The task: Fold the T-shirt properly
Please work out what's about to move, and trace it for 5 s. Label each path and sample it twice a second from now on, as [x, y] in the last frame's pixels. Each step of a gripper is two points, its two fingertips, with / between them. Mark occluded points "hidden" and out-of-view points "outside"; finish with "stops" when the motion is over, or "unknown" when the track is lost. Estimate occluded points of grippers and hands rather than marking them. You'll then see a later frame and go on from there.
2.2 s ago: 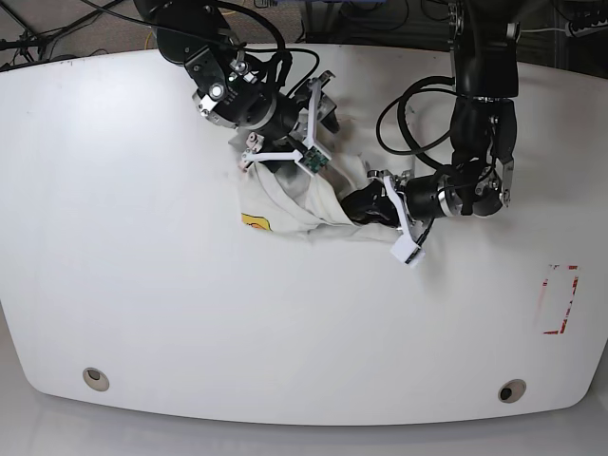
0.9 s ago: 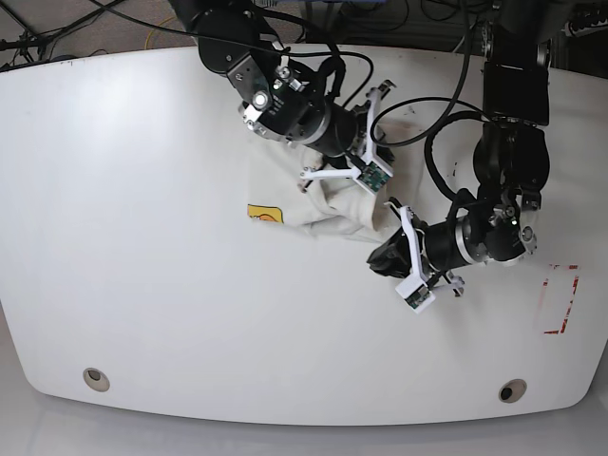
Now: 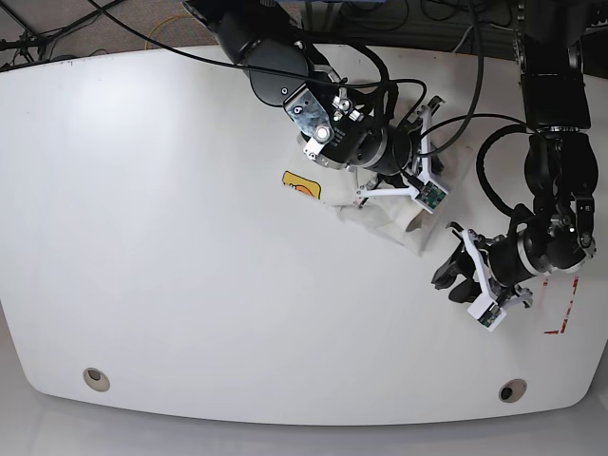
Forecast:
white T-shirt with yellow print: [374, 168] [374, 168] [374, 168] [374, 168] [374, 168] [372, 170] [352, 180] [349, 185] [350, 188] stops
robot's left gripper: [448, 301]/[435, 290] [476, 295]/[459, 283] [465, 239]/[449, 226] [420, 196]/[414, 191] [422, 164]/[419, 161] [428, 182]/[425, 180] [379, 217]/[377, 215] [352, 247]/[349, 244] [390, 273]/[387, 269] [485, 270]/[463, 256] [516, 242]/[492, 231]
robot's right gripper: [439, 174]/[437, 175] [446, 186]/[407, 223] [401, 227]/[356, 255] [340, 207]/[323, 217] [306, 190]/[292, 199] [303, 172]/[290, 182] [300, 152]/[287, 162] [315, 138]/[301, 148] [295, 159]/[279, 171] [313, 204]/[271, 231] [315, 228]/[276, 249]

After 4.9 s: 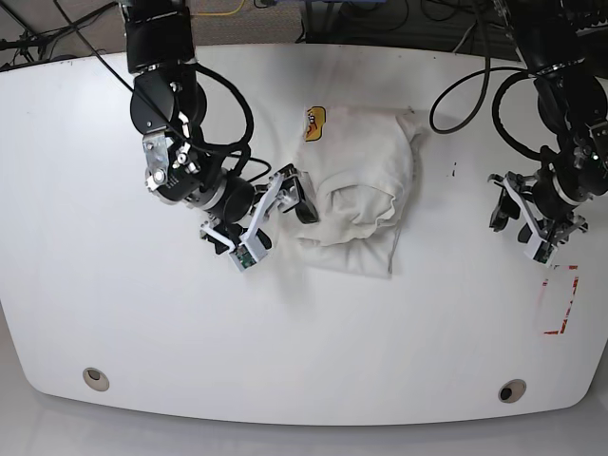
white T-shirt with yellow print: [351, 190] [351, 190] [351, 190] [351, 190] [351, 190] [351, 190] [351, 190] [352, 190] [355, 193] [359, 202] [359, 217]
robot's left gripper: [517, 246]/[493, 235] [508, 232]/[485, 221] [481, 241]/[459, 233] [428, 257]/[408, 251] [396, 242]/[374, 233] [380, 238]/[358, 225] [378, 231]/[358, 220] [377, 218]/[373, 216] [388, 241]/[384, 239] [378, 254]/[374, 250] [377, 268]/[373, 263]
robot's right gripper: [314, 225]/[274, 247] [323, 228]/[286, 245] [331, 220]/[298, 235] [316, 225]/[313, 227] [318, 228]/[315, 230] [317, 226]/[314, 228] [318, 225]/[315, 227] [319, 225]/[316, 227] [325, 240]/[322, 242] [312, 254]/[309, 256] [307, 260]/[303, 263]

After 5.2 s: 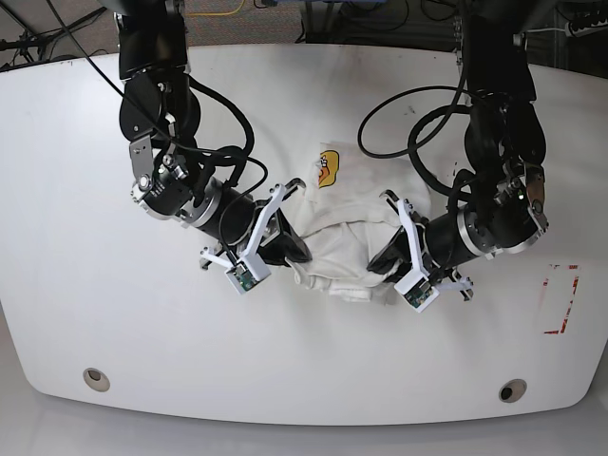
white T-shirt with yellow print: [359, 223] [357, 247] [353, 249] [357, 254] [376, 272] [386, 284] [384, 281] [385, 278] stops
robot's left gripper: [377, 283]/[373, 279] [376, 313]/[371, 309] [379, 327]/[373, 323] [383, 326]/[376, 321] [426, 348]/[418, 343] [435, 366]/[427, 360] [434, 372]/[412, 357] [428, 375]/[397, 353] [437, 360]/[415, 344] [512, 284]/[503, 279] [485, 282]/[476, 278]
robot's right gripper: [304, 264]/[301, 266] [296, 288]/[293, 290] [286, 304]/[283, 305] [283, 308]/[256, 313] [299, 291]/[257, 307] [334, 247]/[291, 275] [338, 229]/[297, 262] [337, 228]/[296, 261] [346, 221]/[307, 258] [348, 271]/[316, 297] [349, 289]/[324, 306]

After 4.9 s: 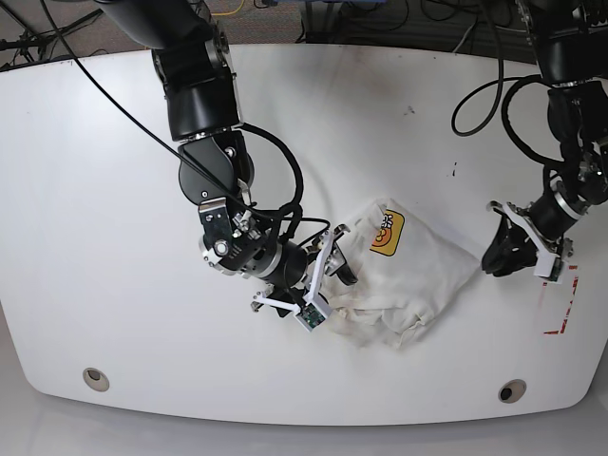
white T-shirt with yellow print: [387, 275] [387, 275] [387, 275] [386, 274] [384, 268] [378, 236] [374, 211] [373, 202] [373, 193] stops
robot's left gripper: [496, 281]/[487, 277] [450, 272]/[442, 267] [454, 287]/[445, 283] [459, 294]/[451, 293] [443, 273]/[435, 272] [425, 223]/[416, 221] [415, 161]/[406, 157] [412, 148]/[403, 144] [412, 148]/[403, 144] [412, 162]/[403, 158] [413, 165]/[403, 161]
robot's right gripper: [350, 289]/[325, 307] [339, 272]/[316, 286] [354, 258]/[331, 270] [362, 264]/[338, 278] [369, 249]/[346, 260] [348, 232]/[326, 245] [339, 184]/[319, 204] [334, 190]/[312, 214] [315, 244]/[288, 263] [332, 247]/[294, 269] [358, 241]/[321, 260]

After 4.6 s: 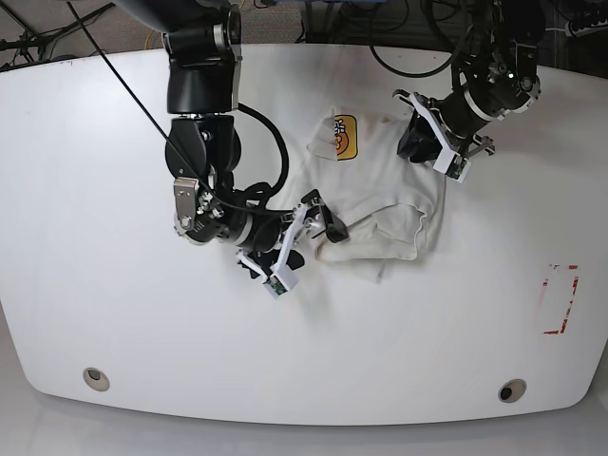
white T-shirt with yellow print: [372, 191] [372, 191] [371, 191] [364, 194] [349, 199] [335, 202] [333, 202] [333, 202] [332, 203] [332, 203] [327, 206]
robot's left gripper: [412, 167]/[403, 162] [413, 165]/[403, 160] [416, 169]/[407, 164] [418, 180]/[409, 174] [416, 178]/[407, 173] [405, 172]/[396, 166] [401, 174]/[392, 168] [396, 230]/[386, 225] [376, 217]/[367, 212] [380, 198]/[371, 195] [372, 193]/[364, 189]
robot's right gripper: [341, 245]/[302, 267] [360, 238]/[326, 255] [343, 243]/[340, 245] [327, 241]/[323, 243] [296, 243]/[293, 245] [286, 247]/[267, 256] [278, 254]/[233, 276] [292, 230]/[242, 264] [331, 225]/[314, 238] [326, 231]/[316, 237] [306, 248]/[297, 252]

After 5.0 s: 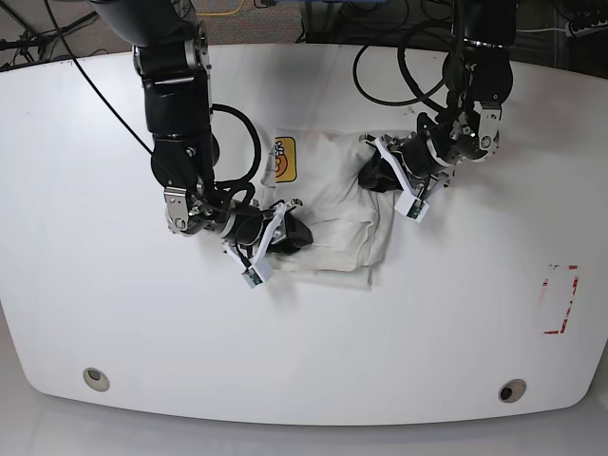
white T-shirt with yellow print: [327, 206] [325, 207] [325, 207] [325, 207] [327, 206] [329, 204] [330, 203] [330, 203] [329, 203] [340, 206] [399, 211]
robot's left gripper: [372, 193]/[364, 189] [370, 193]/[362, 189] [370, 201]/[362, 197] [368, 239]/[359, 234] [365, 250]/[357, 247] [362, 271]/[354, 268] [355, 289]/[346, 284] [338, 265]/[313, 253] [318, 248]/[291, 231] [337, 219]/[312, 205] [413, 232]/[388, 221]
robot's right gripper: [305, 248]/[296, 253] [281, 279]/[271, 284] [277, 257]/[266, 266] [298, 199]/[288, 208] [317, 177]/[307, 185] [325, 164]/[315, 172] [310, 176]/[300, 186] [244, 213]/[221, 229] [219, 218]/[182, 236] [221, 217]/[183, 235] [220, 221]/[182, 240]

